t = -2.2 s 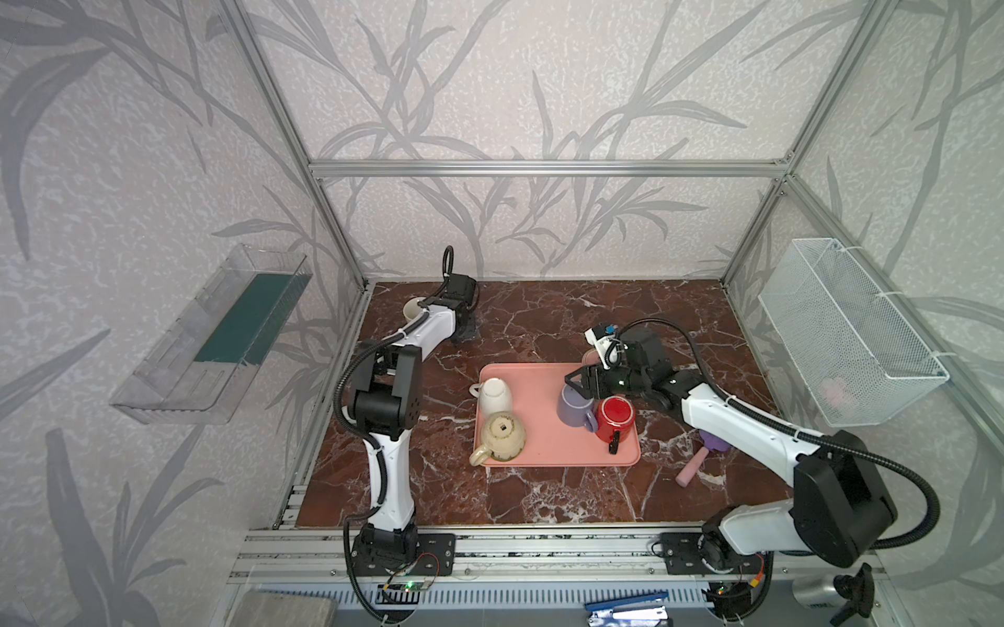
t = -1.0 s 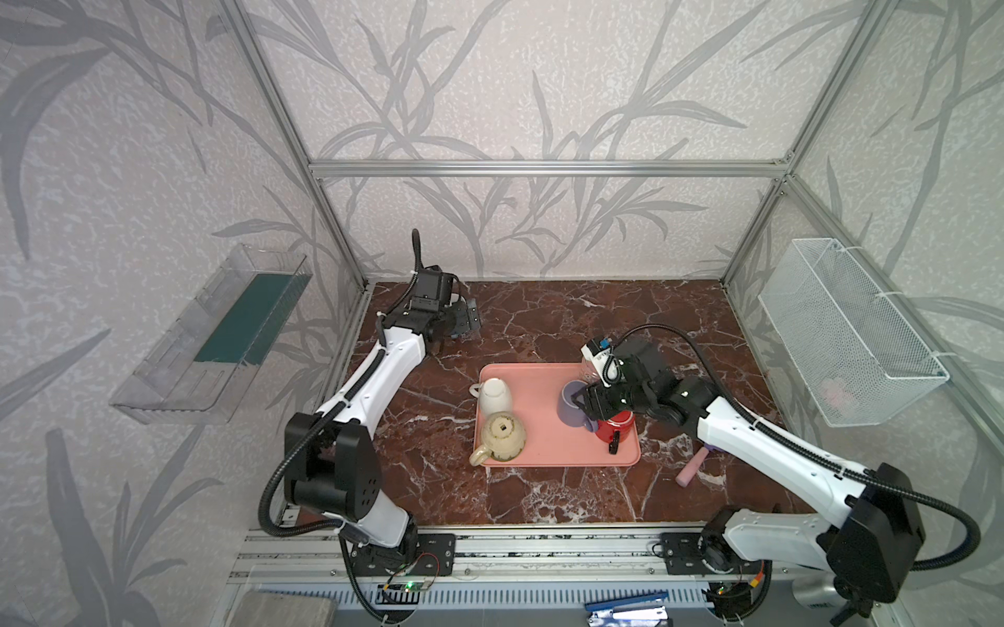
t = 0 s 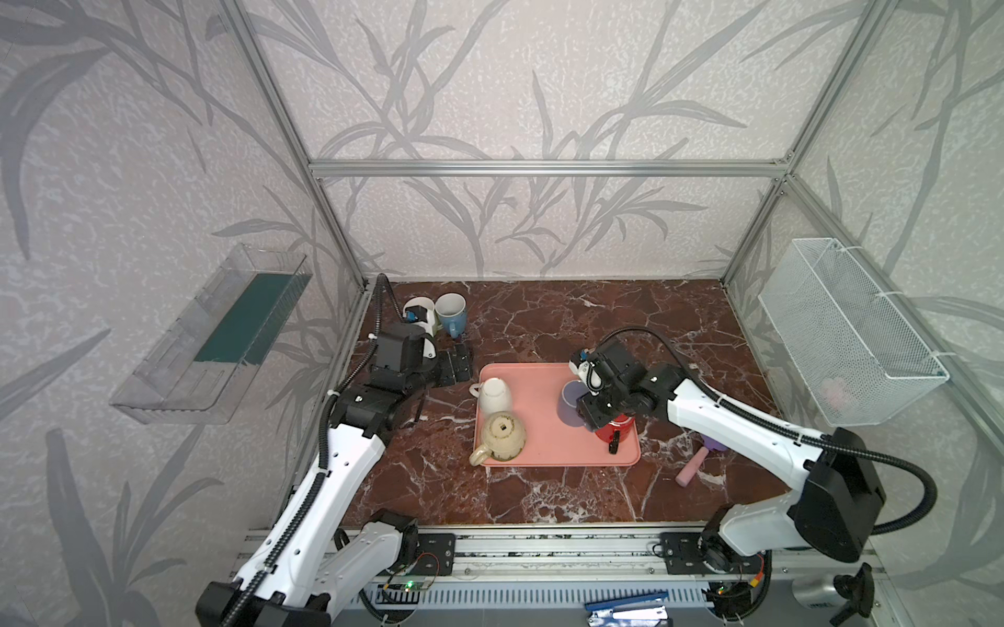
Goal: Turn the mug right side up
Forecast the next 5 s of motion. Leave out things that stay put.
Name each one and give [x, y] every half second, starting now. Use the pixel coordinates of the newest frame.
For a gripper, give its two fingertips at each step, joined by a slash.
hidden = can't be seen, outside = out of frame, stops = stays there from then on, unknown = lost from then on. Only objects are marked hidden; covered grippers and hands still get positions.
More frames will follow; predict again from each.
purple mug: [576, 404] [576, 404] [567, 400] [561, 397] [560, 397] [560, 396] [559, 395] [557, 393] [555, 392] [554, 387] [552, 383]
robot's right gripper: [577, 415]/[594, 403] [574, 418]/[593, 406] [562, 418]/[579, 405] [556, 415]/[574, 402] [564, 413]/[582, 403] [562, 417]/[578, 408] [563, 412]/[575, 406] [564, 409]/[573, 404] stops

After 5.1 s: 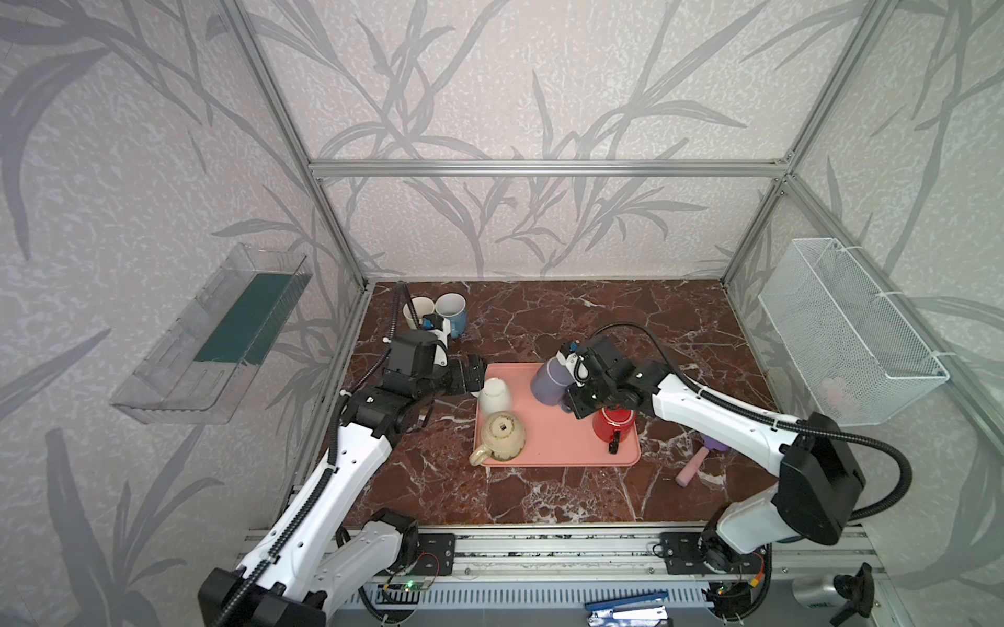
purple mug: [552, 382] [556, 365] [561, 355] [565, 344] [563, 334] [562, 331] [557, 329] [555, 327] [551, 327] [544, 331] [536, 339]
robot's left gripper: [447, 366]/[487, 363] [467, 365]/[502, 359] [496, 361]/[519, 351] [516, 364]/[530, 358] [524, 362]/[532, 360] [537, 361]/[540, 360] [547, 357]/[551, 356] [555, 354]/[556, 353] [555, 353]/[556, 353] [547, 357]/[548, 357] [540, 361]/[541, 361]
robot's right gripper: [564, 401]/[569, 398] [559, 387]/[564, 385] [568, 375]/[572, 375] [567, 366]/[570, 366] [565, 356]/[568, 357] [562, 354]/[564, 354] [557, 355]/[559, 356] stops

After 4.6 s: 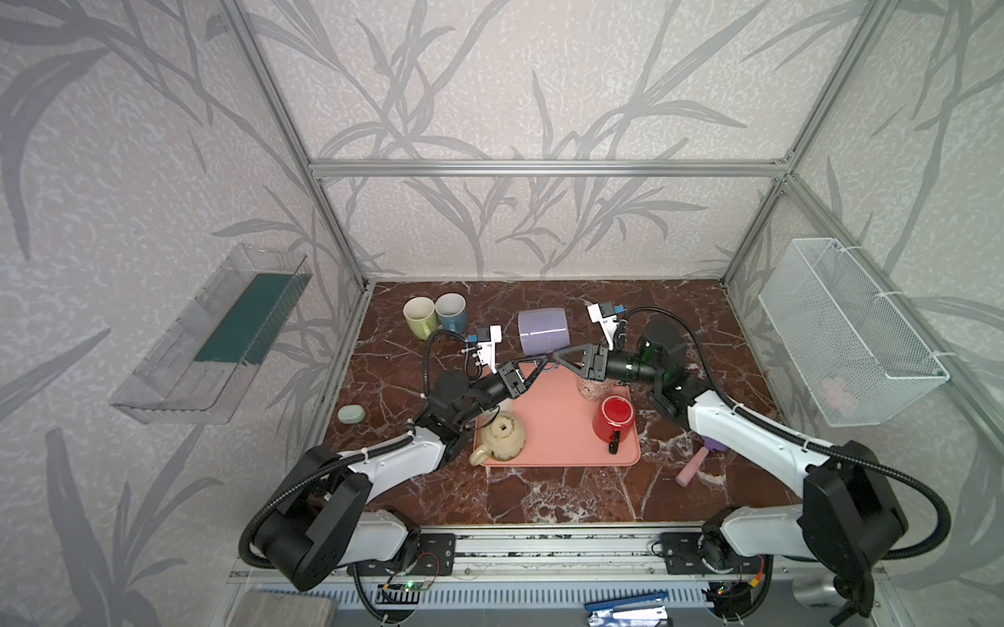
purple mug: [543, 332] [535, 340] [508, 329] [503, 321] hidden hidden hidden hidden hidden [482, 318] [482, 318]
robot's left gripper: [546, 358]/[547, 358] [535, 364]/[536, 363] [507, 354]/[510, 354] [496, 344]/[499, 344] [489, 326]/[492, 326] [480, 321]/[483, 321] [478, 327]/[481, 327] [477, 331]/[480, 331] [473, 328]/[484, 331] [469, 317]/[487, 320] [461, 316]/[493, 320]
robot's right gripper: [553, 354]/[556, 354] [556, 357]/[561, 356] [570, 369]/[581, 367] [582, 385]/[597, 381] [583, 386]/[598, 382] [579, 391]/[594, 387] [579, 394]/[595, 390] [579, 395]/[595, 391] [582, 395]/[598, 390] stops

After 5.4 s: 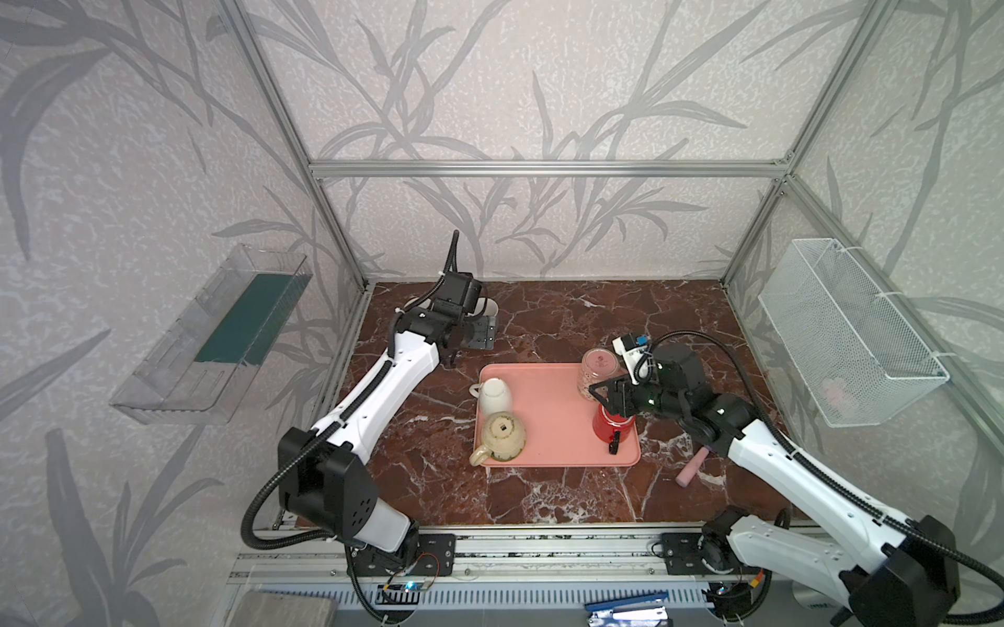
robot's left gripper: [452, 329]/[489, 331] [446, 356]/[489, 358] [438, 381]/[481, 383] [443, 390]/[486, 397] stops
robot's right gripper: [589, 390]/[606, 384] [596, 381]/[619, 373] [614, 419]/[640, 413] [627, 441]/[655, 442] [621, 442]/[649, 446] [620, 443]/[640, 446] [613, 440]/[636, 443] [609, 440]/[627, 442] [614, 437]/[621, 438] stops

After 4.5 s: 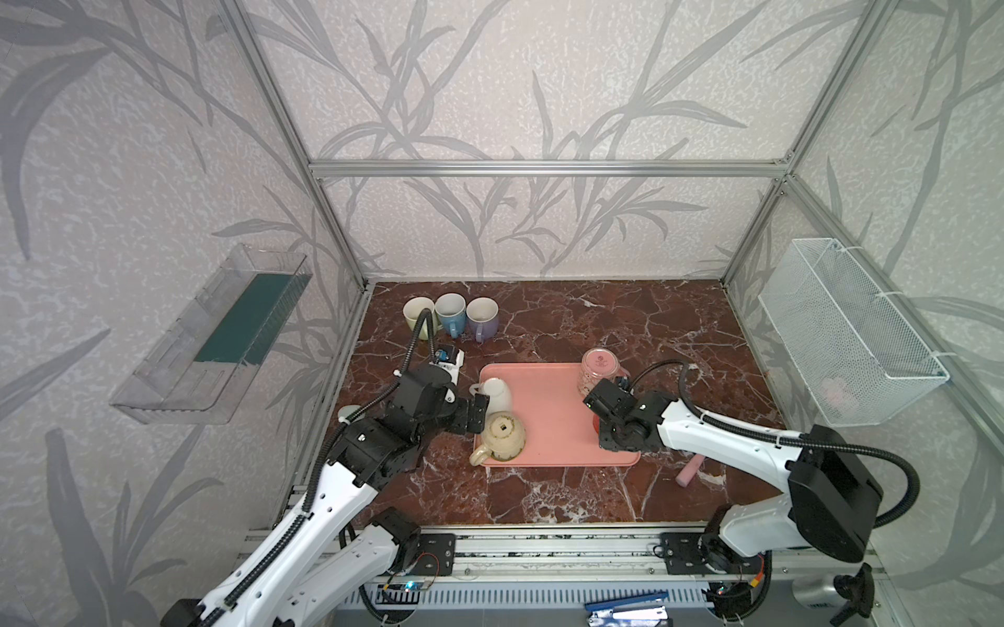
red mug with black handle: [612, 420] [612, 420] [609, 419] [607, 423] [601, 408] [592, 386] [581, 364] [565, 343] [559, 333] stops
robot's left gripper: [446, 391]/[488, 400] [446, 391]/[489, 400] [448, 392]/[491, 400] [459, 397]/[500, 402] [475, 404]/[511, 405] [494, 401]/[519, 400] [516, 392]/[534, 392] [532, 382]/[544, 383] [543, 360]/[553, 362] [549, 356]/[554, 357] [552, 357]/[555, 358]
robot's right gripper: [612, 437]/[621, 437] [614, 437]/[620, 437] [615, 436]/[621, 436] [617, 445]/[622, 445] [609, 437]/[614, 436] [596, 414]/[600, 413] [585, 388]/[587, 388] [569, 367]/[570, 367] [563, 356]/[563, 356] stops

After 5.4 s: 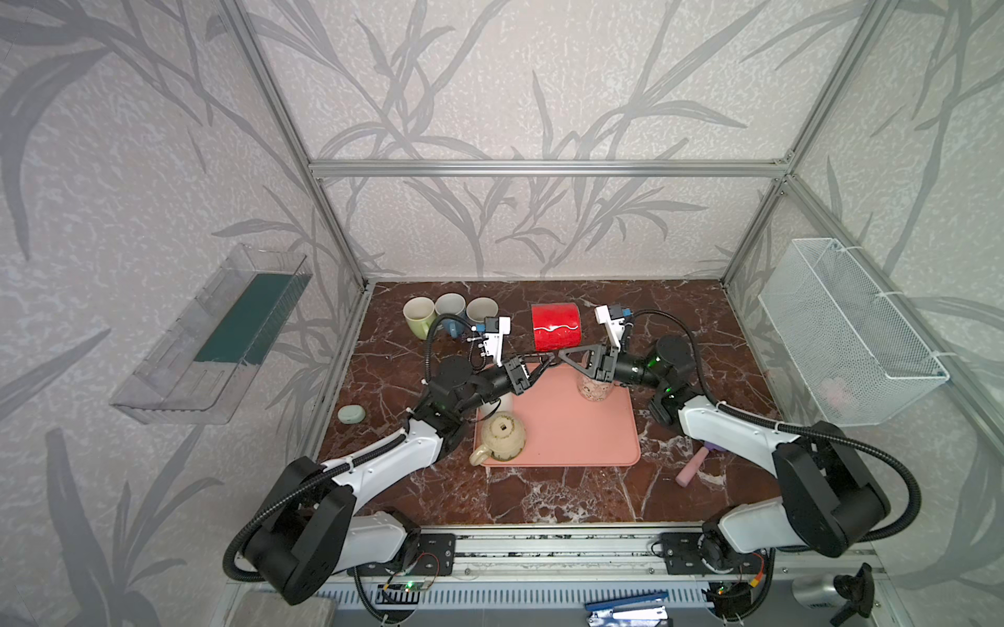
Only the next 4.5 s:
red mug with black handle: [557, 328] [552, 331] [533, 343] [524, 337] [518, 323] [515, 317] hidden hidden hidden hidden
robot's left gripper: [553, 356]/[554, 356] [547, 356]/[548, 356] [530, 366]/[533, 366] [522, 356]/[525, 355] [514, 338]/[518, 338] [513, 330]/[517, 331] [520, 321]/[523, 321] [514, 325]/[518, 325] stops
robot's right gripper: [558, 354]/[557, 354] [558, 356]/[557, 356] [565, 365]/[568, 363] [575, 380]/[584, 375] [584, 392]/[597, 381] [586, 399]/[604, 388] stops

